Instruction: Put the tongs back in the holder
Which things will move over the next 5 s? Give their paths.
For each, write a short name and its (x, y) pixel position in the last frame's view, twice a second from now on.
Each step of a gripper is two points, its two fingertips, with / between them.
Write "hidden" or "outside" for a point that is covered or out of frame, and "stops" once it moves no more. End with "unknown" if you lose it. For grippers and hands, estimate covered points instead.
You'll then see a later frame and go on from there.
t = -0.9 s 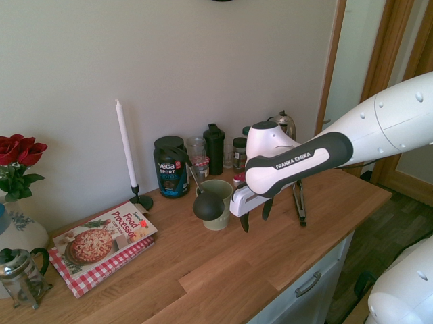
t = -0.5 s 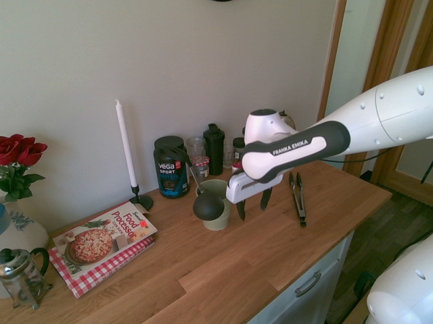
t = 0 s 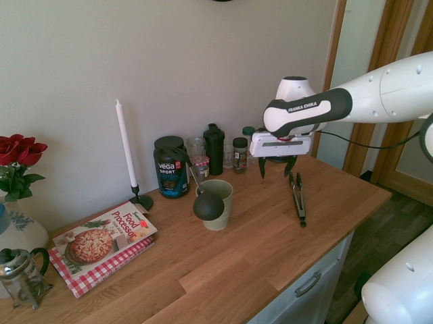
metal tongs with black tips: (298, 198) (298, 198) (297, 197) (295, 197) (293, 197) (291, 196) (286, 183) (266, 149) (229, 129) (211, 150) (212, 171)
robot gripper: (263, 179)/(285, 177) (275, 186)/(296, 186) (276, 189)/(294, 188) (275, 190)/(292, 190) (281, 191)/(288, 191) (283, 190)/(286, 190) (281, 171)/(283, 171) (263, 139)/(266, 138) (223, 119)/(227, 117) (205, 139)/(209, 137) (207, 161)/(211, 159)

